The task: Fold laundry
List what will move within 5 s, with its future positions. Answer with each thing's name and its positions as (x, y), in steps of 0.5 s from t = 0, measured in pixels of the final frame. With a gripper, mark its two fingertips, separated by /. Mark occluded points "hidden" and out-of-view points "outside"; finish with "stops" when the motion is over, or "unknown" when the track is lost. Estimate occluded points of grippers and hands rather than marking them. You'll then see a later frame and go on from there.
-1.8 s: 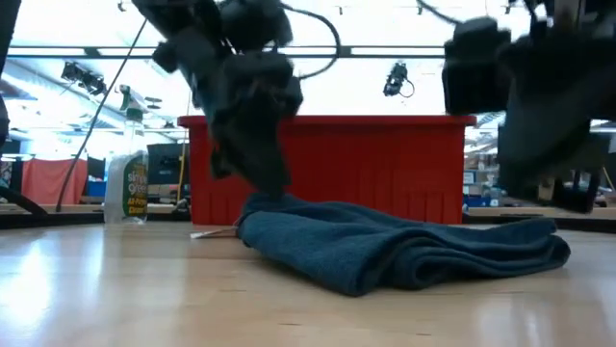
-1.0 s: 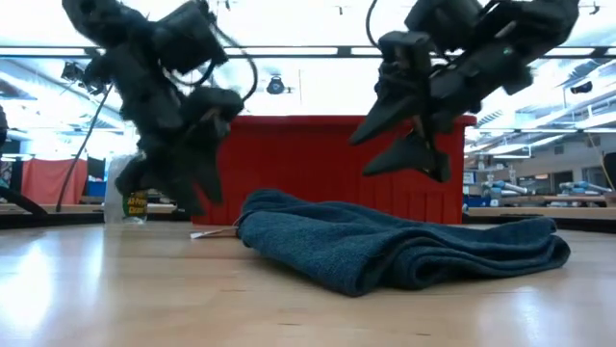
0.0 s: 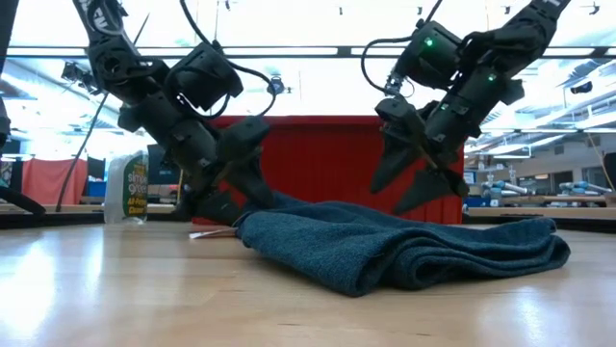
dark blue garment: (385, 245) (391, 252) (396, 260) (400, 265) (401, 267) (399, 266) (392, 260) (387, 264) (387, 258) stops
robot's left gripper: (251, 242)/(272, 224) (251, 243)/(271, 224) (259, 237)/(277, 216) (257, 239)/(273, 217) (262, 234)/(274, 217) (265, 230)/(280, 213) (268, 226)/(284, 209) (279, 213)/(293, 198) (292, 178)/(292, 178) (240, 173)/(249, 162) (269, 243)/(297, 215)
robot's right gripper: (372, 191)/(395, 212) (383, 238)/(405, 250) (398, 231)/(420, 249) (421, 211)/(447, 234) (401, 196)/(422, 211) (345, 208)/(377, 239) (329, 211)/(354, 242) (323, 221)/(326, 224) (310, 199)/(310, 200) (337, 188)/(338, 188) (358, 210)/(359, 210)

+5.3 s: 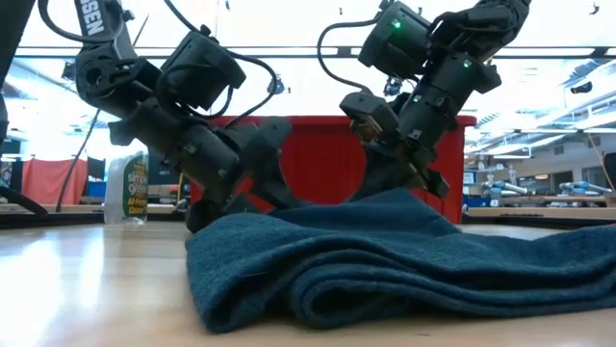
dark blue garment: (392, 258) (409, 252) (300, 162) (307, 182) (313, 201) (312, 217) (277, 216) (270, 216) stops
robot's left gripper: (281, 245)/(302, 230) (308, 214)/(310, 212) (286, 46)/(287, 43) (284, 85)/(284, 82) (342, 95)/(345, 89) (274, 203)/(281, 200) (241, 202)/(258, 195) (237, 157)/(257, 144) (253, 156)/(256, 145) (244, 182)/(256, 170) (275, 167)/(281, 156)
robot's right gripper: (359, 211)/(360, 211) (342, 199)/(342, 199) (315, 75)/(315, 75) (355, 129)/(355, 130) (373, 136)/(374, 136) (343, 213)/(347, 217) (333, 159)/(344, 171) (337, 161)/(350, 174) (324, 123)/(334, 136) (309, 98)/(314, 113) (305, 82)/(306, 94)

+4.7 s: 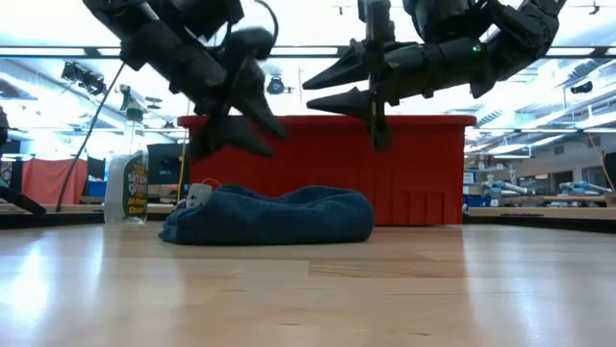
dark blue garment: (270, 216) (270, 216) (150, 220) (53, 223) (46, 222) stops
robot's left gripper: (275, 152)/(285, 136) (285, 206)/(291, 200) (197, 255)/(197, 254) (20, 249)/(18, 248) (42, 223)/(50, 205) (189, 112)/(195, 94) (257, 45)/(260, 30) (254, 87)/(264, 66) (244, 85)/(255, 71) (255, 108)/(263, 95) (255, 114)/(262, 102)
robot's right gripper: (305, 86)/(308, 103) (304, 86)/(305, 93) (309, 109)/(309, 110) (309, 110)/(310, 111) (312, 84)/(312, 97) (324, 70)/(323, 87) (330, 59)/(331, 75) (329, 67)/(333, 80) (336, 108)/(344, 114) (330, 157)/(344, 163) (333, 182)/(335, 184)

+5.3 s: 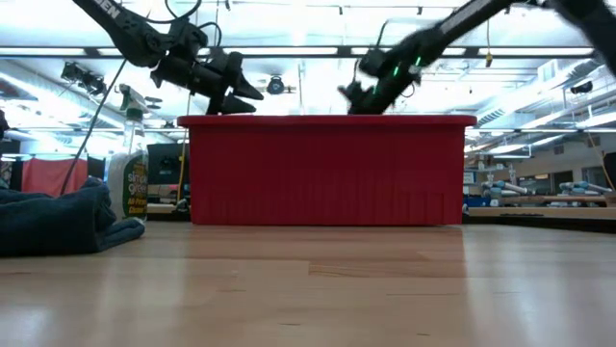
heather gray shirt: hidden hidden hidden (417, 158) (460, 199) (486, 224) (456, 206) (381, 162) (306, 119) (248, 130) (202, 178)
robot's left gripper: (256, 109)/(263, 98) (284, 66)/(285, 50) (325, 18)/outside (335, 20)/outside (339, 105)/(348, 65) (358, 157)/(364, 116) (377, 206)/(391, 176) (411, 134)/(412, 133) outside (170, 57)/(169, 57) (183, 104)/(183, 101)
robot's right gripper: (337, 136)/(338, 137) (361, 4)/(361, 6) (415, 18)/(415, 21) (410, 91)/(410, 94) (450, 143)/(464, 183) (433, 119)/(451, 154) (506, 103)/(521, 124) (499, 112)/(508, 122) (444, 63)/(449, 71) (387, 28)/(390, 38) (320, 141)/(330, 154)

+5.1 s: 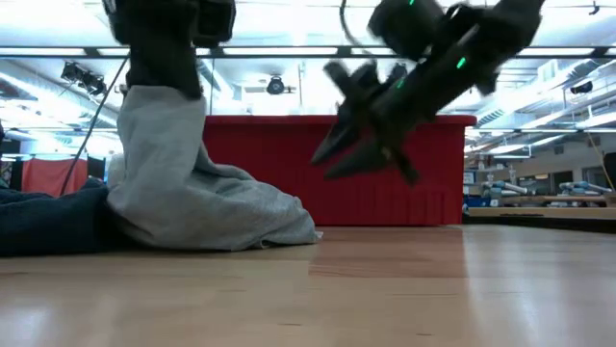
heather gray shirt: (192, 188) (192, 188) (232, 164) (281, 135) (339, 110) (352, 135) (351, 194) (350, 224) (348, 224) (378, 224) (435, 224)
robot's left gripper: (196, 100)/(197, 93) (241, 132)/(252, 117) (253, 208)/(265, 200) (281, 90)/(281, 90) outside (140, 18)/(140, 18) (96, 52)/(94, 29) (59, 55)/(54, 14) (212, 102)/(217, 77) (236, 72)/(238, 33) (259, 98)/(265, 66)
robot's right gripper: (313, 162)/(326, 175) (295, 201)/(305, 215) (298, 203)/(299, 205) (331, 159)/(331, 160) outside outside outside (456, 133)/(472, 156) (439, 186)/(457, 198) (599, 233)/(588, 234) outside

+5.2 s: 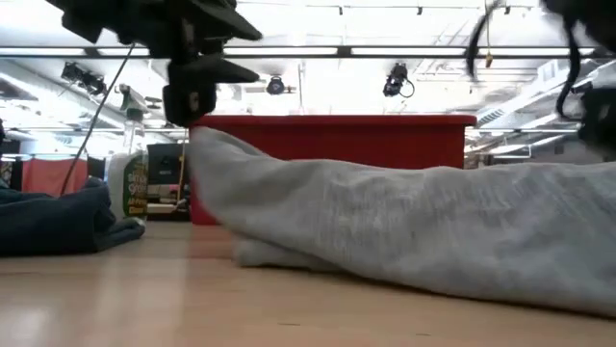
heather gray shirt: (457, 224) (467, 226) (467, 227) (467, 227) (457, 212) (452, 236) (450, 234) (435, 220) (407, 205) (411, 209) (415, 213)
robot's left gripper: (254, 75)/(255, 36) (165, 122)/(157, 83) (147, 116)/(140, 71) (166, 120)/(163, 80) (137, 113)/(140, 66) (167, 57)/outside (148, 112)/(141, 68) (137, 121)/(133, 78) (168, 133)/(174, 98) (235, 99)/(239, 65) (226, 107)/(194, 76)
robot's right gripper: outside (574, 55)/(569, 81) outside outside (381, 84)/(371, 114) (341, 59)/(338, 81) (500, 179)/(443, 206) (341, 71)/(341, 72) (264, 61)/(266, 74) (276, 60)/(280, 81) (416, 132)/(420, 145)

